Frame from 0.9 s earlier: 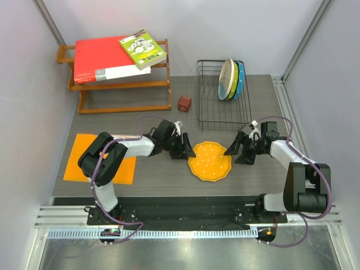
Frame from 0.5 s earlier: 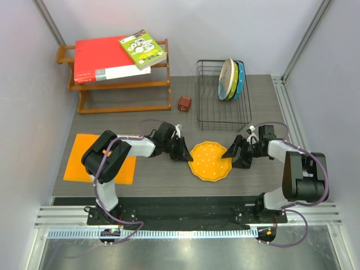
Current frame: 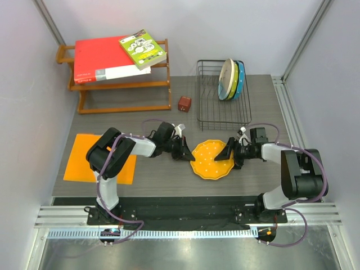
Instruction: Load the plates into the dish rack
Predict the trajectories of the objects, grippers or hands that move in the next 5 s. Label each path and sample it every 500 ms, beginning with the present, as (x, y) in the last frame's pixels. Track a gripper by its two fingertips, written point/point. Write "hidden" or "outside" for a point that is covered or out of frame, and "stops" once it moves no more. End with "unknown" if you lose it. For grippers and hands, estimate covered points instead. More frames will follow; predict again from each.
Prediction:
orange polka-dot plate: (212, 160) (215, 148) (218, 136) (222, 120) (219, 88) (215, 57) hidden hidden (217, 82) stops
robot's left gripper: (194, 160)/(195, 160) (194, 160)/(195, 160) (193, 157)/(199, 156) (160, 128)/(176, 132) (151, 128)/(168, 133) (140, 126)/(158, 129) (134, 129)/(151, 129) (134, 130)/(151, 131) (135, 131)/(152, 132) (134, 131)/(152, 132) (131, 127)/(149, 128)
robot's right gripper: (215, 159)/(222, 166) (222, 153)/(226, 159) (221, 156)/(224, 159) (233, 114)/(237, 114) (263, 61)/(268, 62) (224, 46)/(229, 46) (227, 52)/(232, 52) (220, 68)/(225, 67) (220, 72)/(224, 72) (217, 72)/(231, 71) (224, 56)/(247, 55)

